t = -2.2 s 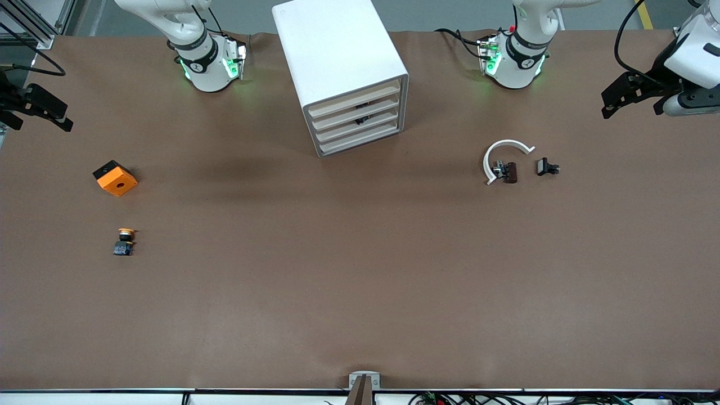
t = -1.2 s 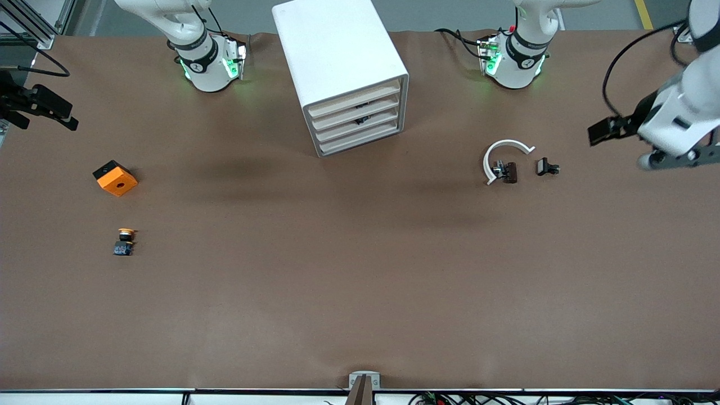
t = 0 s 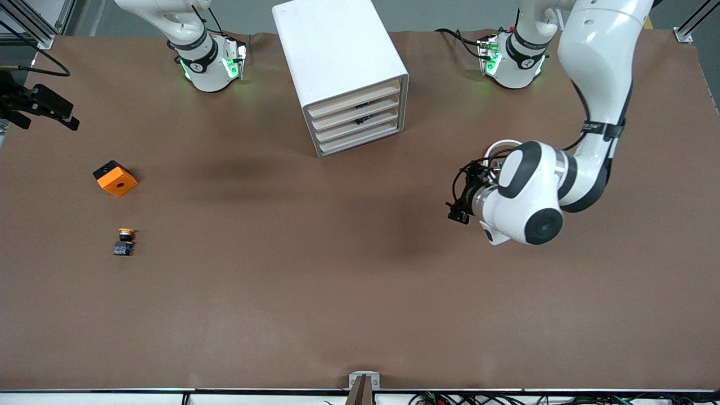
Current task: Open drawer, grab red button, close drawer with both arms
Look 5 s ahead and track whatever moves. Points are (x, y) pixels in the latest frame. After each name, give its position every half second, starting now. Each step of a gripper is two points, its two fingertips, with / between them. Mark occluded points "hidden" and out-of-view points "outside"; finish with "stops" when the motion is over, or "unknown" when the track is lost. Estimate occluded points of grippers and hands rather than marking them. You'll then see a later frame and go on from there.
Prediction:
white drawer: (350, 96) (350, 96) (350, 96) (350, 96) (350, 96) (350, 96) (350, 96) (350, 97) (356, 108) (361, 121) (363, 127)
red button with black base: hidden hidden hidden hidden hidden hidden hidden hidden (375, 114) (381, 128) (382, 135)
robot's left gripper: (449, 202)/(463, 172) (420, 187)/(421, 158) (381, 165)/(380, 140) (367, 147)/(366, 130) (363, 129)/(362, 119) (361, 123)/(360, 115) (357, 116)/(357, 112) (358, 117)/(357, 114) (365, 134)/(365, 131) (371, 149)/(371, 145) (375, 157)/(374, 153)
robot's right gripper: (32, 126)/(76, 127) (32, 126)/(77, 127) (24, 125)/(70, 125) (29, 131)/(75, 132) (51, 151)/(93, 152) (61, 177)/(102, 178) (60, 178)/(101, 179) (65, 176)/(104, 184) (130, 159)/(166, 177) (217, 133)/(249, 156) (300, 130)/(324, 156)

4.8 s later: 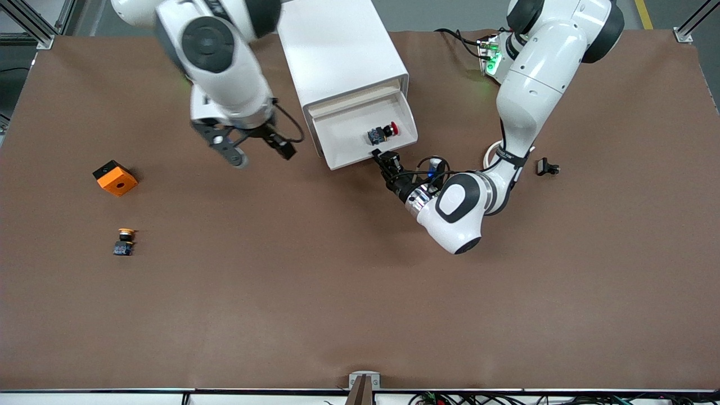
robot's left gripper: (374, 154)/(373, 151) (375, 167)/(375, 156) (399, 195)/(399, 167) (432, 204)/(439, 172) (445, 205)/(462, 175) (449, 197)/(478, 174) (428, 200)/(460, 187) (422, 198)/(454, 189) stops
robot's right gripper: (261, 128)/(288, 153) (319, 133)/(341, 159) (338, 126)/(357, 152) (358, 130)/(375, 156) (365, 133)/(382, 159) (367, 133)/(383, 159) (372, 126)/(388, 152) (372, 125)/(389, 151) (371, 127)/(388, 152) (371, 129)/(386, 152) (375, 136)/(383, 147)

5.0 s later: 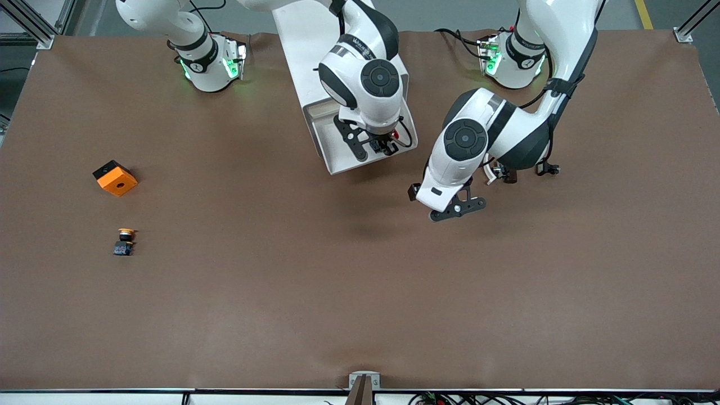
white drawer: (363, 129) (363, 129) (363, 129) (363, 129) (362, 126) (354, 105) (350, 96) stops
red button with black base: (382, 137) (385, 137) (375, 139) (315, 161) (225, 198) (150, 223) (156, 228) (157, 227) (167, 228) (163, 234) (163, 237)
robot's left gripper: (419, 198)/(451, 189) (415, 194)/(447, 186) (411, 194)/(441, 187) (397, 181)/(426, 174) (378, 165)/(406, 155) (358, 142)/(385, 131) (354, 131)/(380, 119) (364, 155)/(389, 139) (425, 193)/(450, 170) (521, 223)/(549, 199) (573, 202)/(611, 183)
robot's right gripper: (375, 136)/(383, 147) (380, 135)/(388, 147) (368, 135)/(380, 143) (313, 159)/(327, 166) (209, 208)/(225, 211) (140, 231)/(156, 233) (149, 235)/(163, 237) (149, 232)/(162, 234) (158, 233)/(170, 234) (155, 238)/(168, 240) (155, 240)/(168, 242)

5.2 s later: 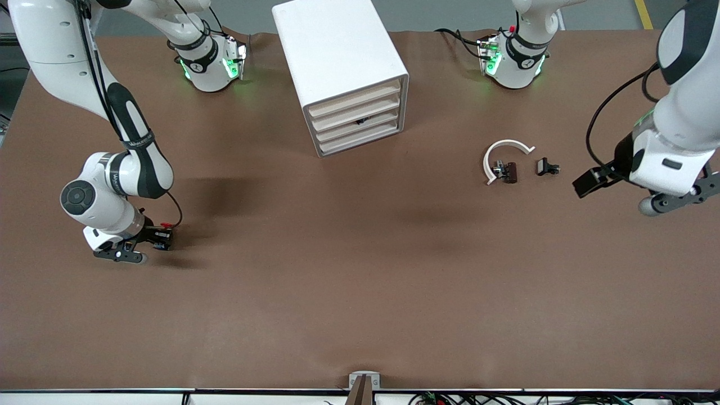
robot's left gripper: (580, 194)/(621, 178) (609, 165)/(657, 157) (611, 156)/(658, 148) (602, 146)/(649, 139) (606, 137)/(654, 134) (606, 134)/(654, 131) (603, 133)/(652, 131) (603, 131)/(652, 128) stops
robot's right gripper: (155, 241)/(167, 243) (153, 245)/(166, 247) (154, 246)/(166, 248) (142, 248)/(167, 249) (116, 248)/(148, 249) (71, 240)/(110, 238) (61, 240)/(102, 237) (42, 207)/(86, 204) (28, 164)/(75, 161) (27, 152)/(74, 150) (44, 151)/(89, 152)

